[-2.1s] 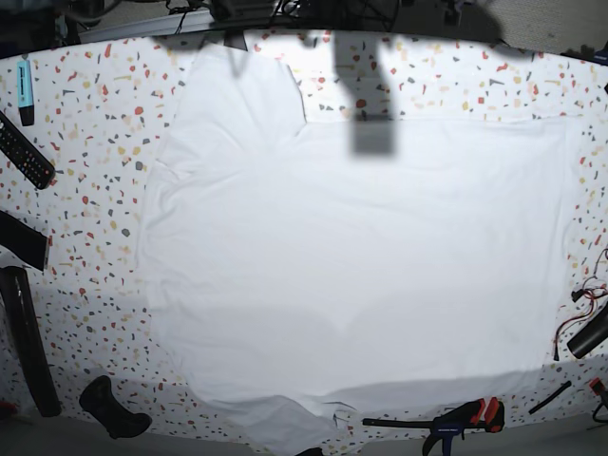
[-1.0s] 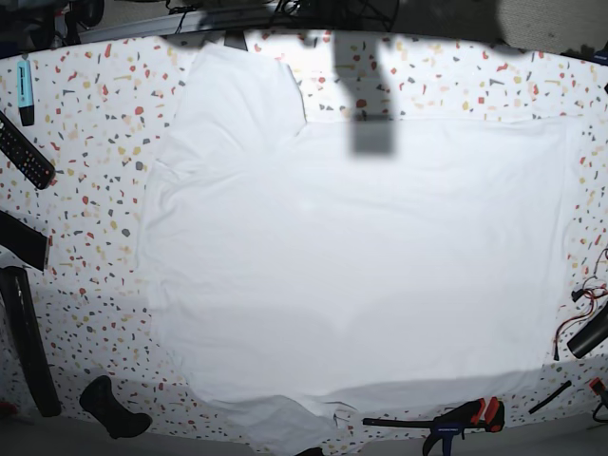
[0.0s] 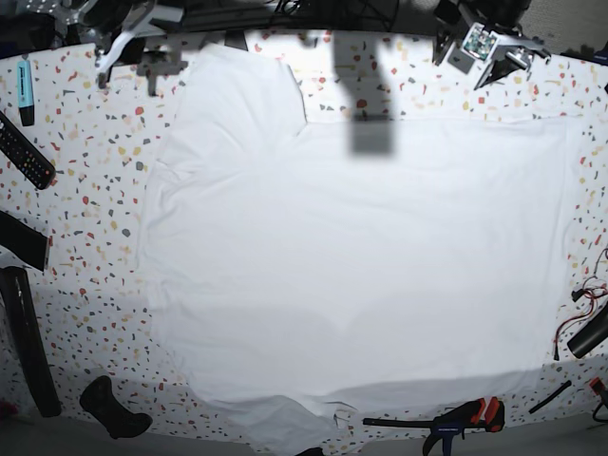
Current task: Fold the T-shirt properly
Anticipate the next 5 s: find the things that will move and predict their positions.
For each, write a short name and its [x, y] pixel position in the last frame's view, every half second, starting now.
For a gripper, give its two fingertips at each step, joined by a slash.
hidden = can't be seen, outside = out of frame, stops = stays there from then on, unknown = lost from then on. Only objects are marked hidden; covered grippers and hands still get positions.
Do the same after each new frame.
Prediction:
white T-shirt: [344, 256] [344, 256] [344, 256] [344, 256] [344, 256] [344, 256] [344, 256] [345, 259] [347, 268] [348, 281] [348, 291]
robot's left gripper: [471, 85]/[436, 63] [528, 129]/[500, 104] [547, 129]/[525, 101] [557, 147]/[536, 121] [528, 135]/[528, 135] [529, 135]/[529, 134] [529, 135]/[529, 134] [526, 141]/[526, 141] [538, 194]/[538, 193] [528, 228]/[527, 228] [530, 241]/[529, 240]
robot's right gripper: [179, 15]/[175, 48] [222, 24]/[218, 57] [218, 28]/[214, 60] [214, 40]/[208, 72] [224, 35]/[216, 67] [229, 31]/[220, 63] [238, 35]/[235, 58] [255, 63]/[254, 65] [255, 156]/[254, 158] [248, 242]/[246, 243] [241, 277]/[240, 278]

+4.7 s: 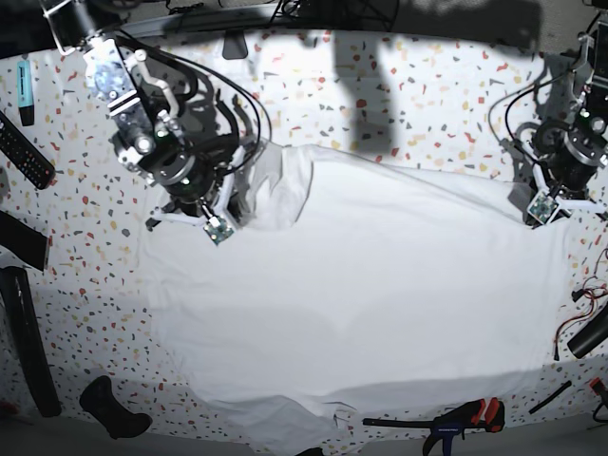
white T-shirt: [348, 284] [348, 296] [348, 310] [348, 312] [348, 312] [348, 312] [348, 312] [348, 312] [347, 308] [342, 292] [333, 264]
robot's left gripper: [529, 226]/[528, 225] [525, 252]/[525, 252] [526, 270]/[525, 270] [527, 270]/[527, 269] [528, 272]/[527, 271] [541, 298]/[527, 291] [541, 299]/[528, 293] [523, 271]/[511, 271] [524, 240]/[511, 238] [517, 217]/[504, 213] [507, 185]/[493, 179]
robot's right gripper: [244, 228]/[243, 230] [232, 307]/[231, 308] [237, 368]/[235, 369] [247, 384]/[245, 385] [249, 398]/[222, 410] [265, 375]/[241, 389] [269, 364]/[245, 378] [265, 300]/[242, 313] [257, 273]/[233, 283] [245, 242]/[221, 254] [237, 191]/[212, 204]

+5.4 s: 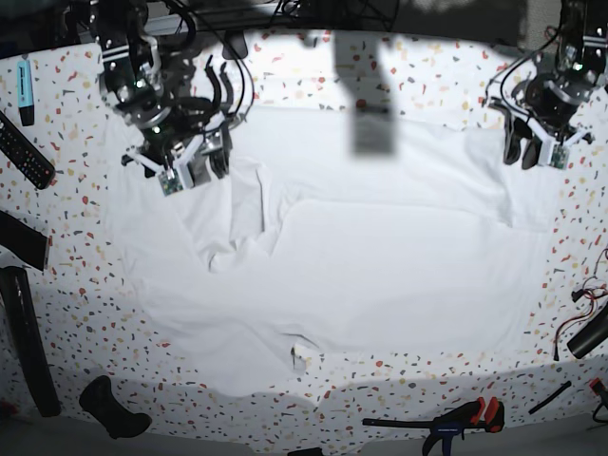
white T-shirt: [325, 237] [325, 205] [314, 197] [314, 197] [317, 185] [316, 180] stops
robot's left gripper: [508, 156]/[494, 150] [537, 115]/[522, 108] [527, 142]/[512, 137] [514, 161]/[497, 159] [506, 110]/[490, 107] [506, 113]/[490, 110] [517, 170]/[500, 166] [568, 273]/[535, 264] [570, 320]/[545, 320] [548, 310]/[526, 312] [537, 283]/[517, 292]
robot's right gripper: [236, 154]/[210, 168] [236, 112]/[210, 128] [201, 119]/[174, 133] [201, 119]/[174, 132] [201, 115]/[174, 129] [203, 94]/[177, 107] [202, 118]/[175, 133] [197, 166]/[167, 183] [213, 160]/[184, 175] stops

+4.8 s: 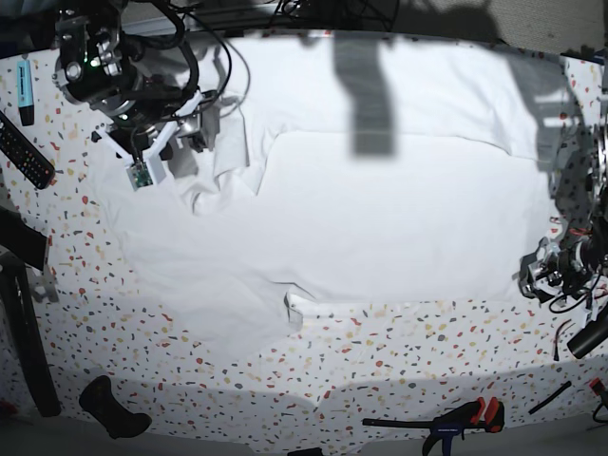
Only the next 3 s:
robot's left gripper: [540, 285]/[520, 293] [507, 289]/[487, 295] [503, 286]/[498, 288] stops
robot's right gripper: [213, 158]/[184, 173] [213, 158]/[184, 173] [213, 165]/[184, 180] [160, 298]/[129, 304] [147, 338]/[125, 342] [158, 305]/[137, 308] [175, 282]/[155, 286]

